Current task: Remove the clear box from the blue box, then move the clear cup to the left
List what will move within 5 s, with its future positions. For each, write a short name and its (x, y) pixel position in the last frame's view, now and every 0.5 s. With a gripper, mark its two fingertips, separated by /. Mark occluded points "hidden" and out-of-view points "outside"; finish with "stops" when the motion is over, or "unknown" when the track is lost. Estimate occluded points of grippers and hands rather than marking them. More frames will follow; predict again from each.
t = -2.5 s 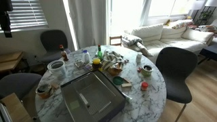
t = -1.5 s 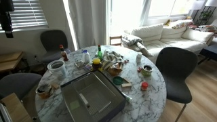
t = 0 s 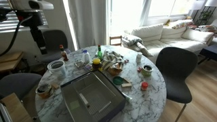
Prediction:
clear plastic box: (93, 94) (93, 94) (93, 94) (93, 94) (93, 94) (93, 94) (93, 95) (94, 96) (95, 95) (95, 92) (93, 88)
gripper: (46, 54)/(42, 48) (68, 66)/(63, 59) (80, 78)/(74, 72) (82, 83)/(76, 77) (82, 83)/(76, 76) (86, 81)/(79, 75) (86, 83)/(81, 78) (83, 82)/(82, 80) (83, 81)/(83, 80) (83, 77)/(82, 77) (80, 73)/(79, 72)

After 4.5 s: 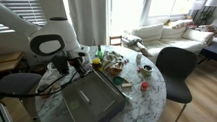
clear plastic box: (95, 92) (93, 88) (92, 84) (90, 79) (87, 73) (83, 67) (79, 62) (72, 57) (71, 54) stops
gripper: (83, 78)/(82, 77) (80, 73)/(79, 72) (79, 69)/(79, 69) (77, 58)/(76, 58) (70, 46)/(70, 46) (70, 47)/(69, 47) (68, 46)/(68, 46) (65, 41)/(64, 40) (64, 38)/(64, 38) (64, 37)/(64, 37) (67, 39)/(67, 39)

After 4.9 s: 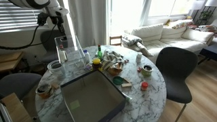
clear plastic box: (71, 55) (75, 57) (75, 60) (74, 64) (73, 68) (72, 71) stops
dark blue cardboard box: (91, 98) (91, 98) (91, 98) (92, 99) (93, 100) (94, 103) stops
clear plastic cup: (57, 69) (57, 69) (57, 69) (57, 69) (55, 70) (53, 71) stops
gripper: (66, 39)/(66, 39) (71, 41)/(71, 41) (72, 45)/(72, 45) (72, 50)/(72, 50) (71, 54)/(71, 53) (70, 57)/(70, 57) (70, 58)/(70, 58) stops

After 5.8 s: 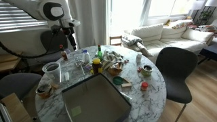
clear plastic cup: (53, 71) (53, 71) (53, 71) (53, 71) (53, 71) (52, 71) (52, 72) (50, 69) (45, 62) (49, 55) (56, 49)
gripper: (76, 50)/(73, 45) (73, 51)/(72, 46) (63, 57)/(64, 50) (58, 65)/(60, 58) (54, 66)/(57, 61) (55, 67)/(56, 65) (54, 66)/(54, 66) (51, 64)/(52, 63) (46, 56)/(46, 56) (44, 43)/(44, 43) (55, 42)/(55, 41)

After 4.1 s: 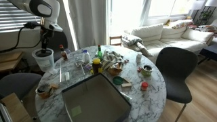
clear plastic cup: (44, 60) (51, 53) (58, 47) (63, 46) (67, 47) (71, 47) (73, 50) (73, 52) (72, 53) stops
gripper: (44, 53)/(44, 53) (49, 42)/(49, 42) (55, 41)/(55, 41) (59, 39)/(59, 39) (65, 40)/(64, 40) (67, 44)/(66, 44) (69, 47)/(68, 47) (70, 48)/(68, 48) (73, 47)/(67, 47) (76, 43)/(68, 43) (78, 37)/(71, 37)

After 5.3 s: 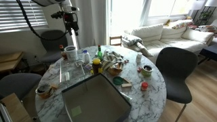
dark blue cardboard box: (95, 103) (95, 103) (95, 103) (95, 103) (95, 103) (95, 103) (95, 103) (92, 104) (86, 104) (79, 98) (73, 89)
gripper: (78, 35)/(72, 35) (81, 38)/(76, 37) (82, 41)/(78, 40) (89, 58)/(85, 54) (92, 72)/(89, 66) (94, 77)/(91, 71) (95, 79)/(93, 75) (95, 78)/(95, 78) (95, 77)/(95, 77) (89, 69)/(89, 69) (82, 56)/(82, 56)

